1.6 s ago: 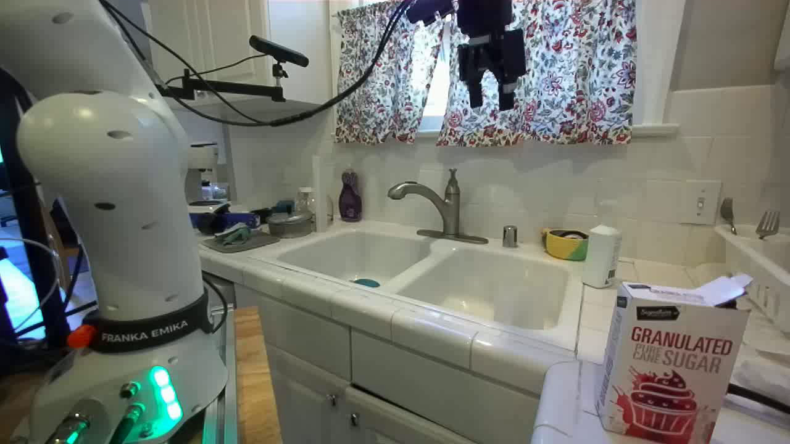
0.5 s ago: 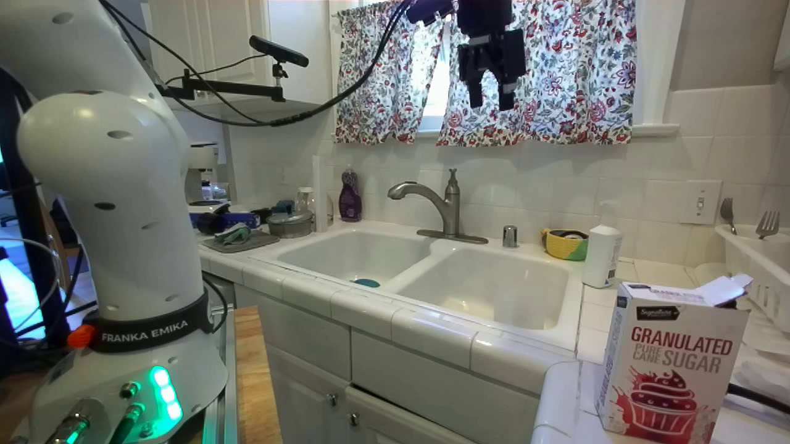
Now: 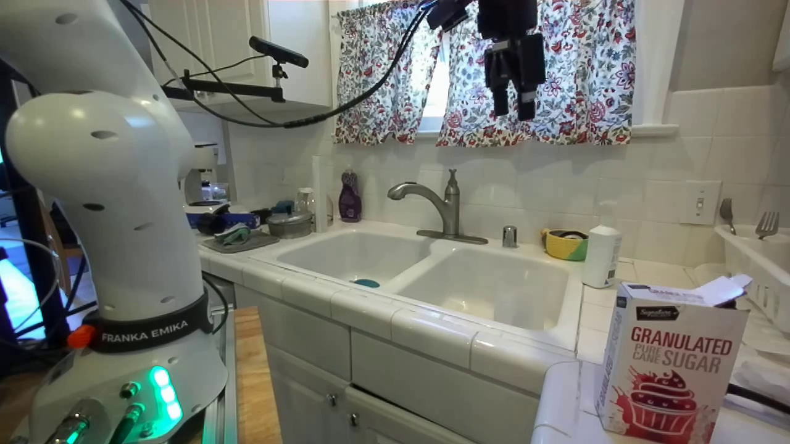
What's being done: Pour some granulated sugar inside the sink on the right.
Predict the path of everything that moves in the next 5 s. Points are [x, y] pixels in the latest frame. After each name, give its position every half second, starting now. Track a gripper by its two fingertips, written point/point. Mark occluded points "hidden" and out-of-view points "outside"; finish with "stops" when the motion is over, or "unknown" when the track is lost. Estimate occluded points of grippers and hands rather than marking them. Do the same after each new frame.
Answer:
gripper: [527, 119]/[505, 116] [593, 133]/[562, 129] [661, 161]/[617, 157] [661, 202]/[617, 189] [666, 221]/[620, 206] [683, 268]/[631, 245] [664, 294]/[609, 260] [659, 297]/[606, 260] [656, 316]/[609, 274] [643, 331]/[604, 286] [640, 329]/[606, 285]

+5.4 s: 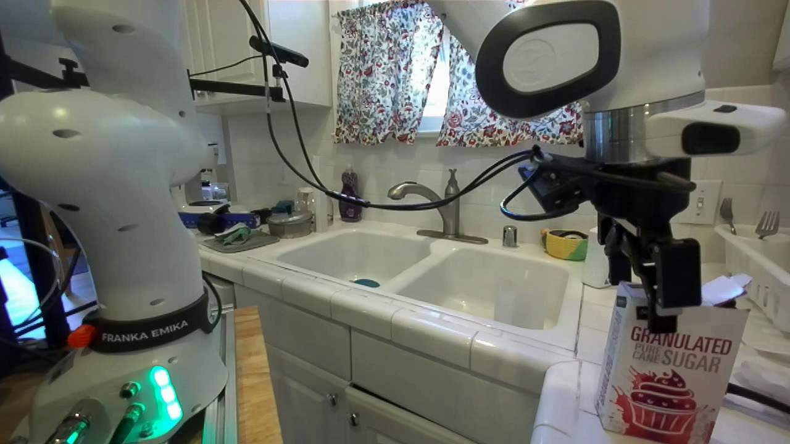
granulated sugar box: [668, 364] [668, 364] [670, 366] [664, 334] [642, 273] [612, 228] [588, 217] [594, 224] [582, 235] [566, 233] [551, 231]
gripper: [660, 330]/[621, 287] [655, 338]/[624, 297] [652, 341]/[639, 323] [645, 321]/[630, 308] [646, 227]/[621, 224] [624, 197]/[596, 197] [601, 188]/[574, 190] [602, 193]/[575, 197] [581, 202]/[558, 207] [572, 200]/[550, 207] [560, 205]/[540, 210]

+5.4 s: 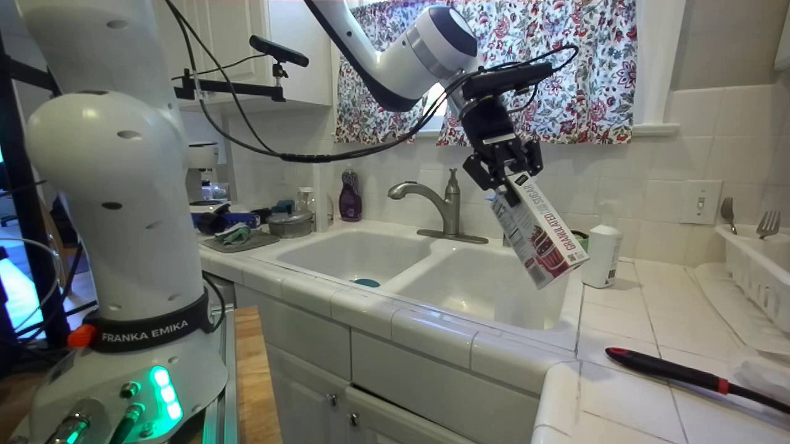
granulated sugar box: [538, 229] [545, 214] [545, 204] [564, 194] [573, 187] [578, 181] [582, 178] [579, 179] [579, 180] [572, 175] [574, 162]
gripper: [535, 199]/[518, 205] [536, 185]/[524, 192] [531, 180]/[522, 187] [549, 171]/[542, 177] [556, 169]/[551, 175] [558, 162]/[555, 168] [561, 159]/[557, 165] [557, 161]/[553, 168] [556, 162]/[552, 169] [548, 161]/[546, 168] [549, 149]/[548, 156]

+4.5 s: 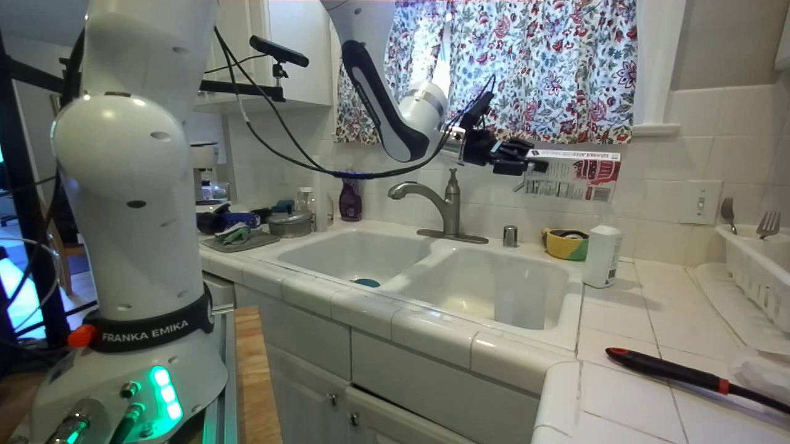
granulated sugar box: [571, 175] [574, 162] [577, 163] [573, 176] [560, 201] [548, 212] [555, 211] [573, 209] [589, 214] [589, 216] [612, 224]
gripper: [548, 160]/[545, 167] [549, 149]/[548, 156] [550, 153]/[549, 160] [549, 164]/[546, 171] [541, 182]/[533, 189] [532, 190]/[521, 197] [547, 179]/[533, 184] [573, 184]/[555, 187] [601, 190]/[580, 194] [593, 191]/[572, 193] [667, 188]/[639, 189]

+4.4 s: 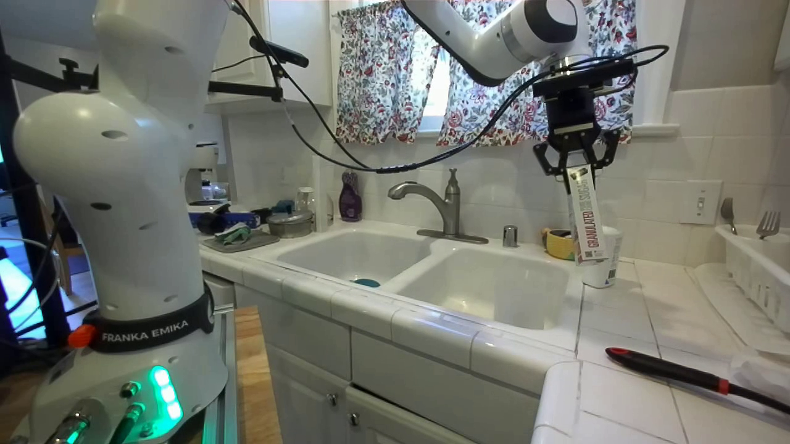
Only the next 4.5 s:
granulated sugar box: [584, 215] [607, 222] [630, 230] [648, 239] [655, 250] [662, 260] [673, 275] [678, 283] stops
gripper: [592, 191]/[572, 194] [648, 186]/[622, 188] [668, 208]/[642, 204] [671, 218]/[652, 212] [679, 223]/[659, 219] [678, 238]/[657, 234] [686, 256]/[663, 251] [700, 258]/[666, 252] [738, 216]/[669, 213] [740, 159]/[665, 173]

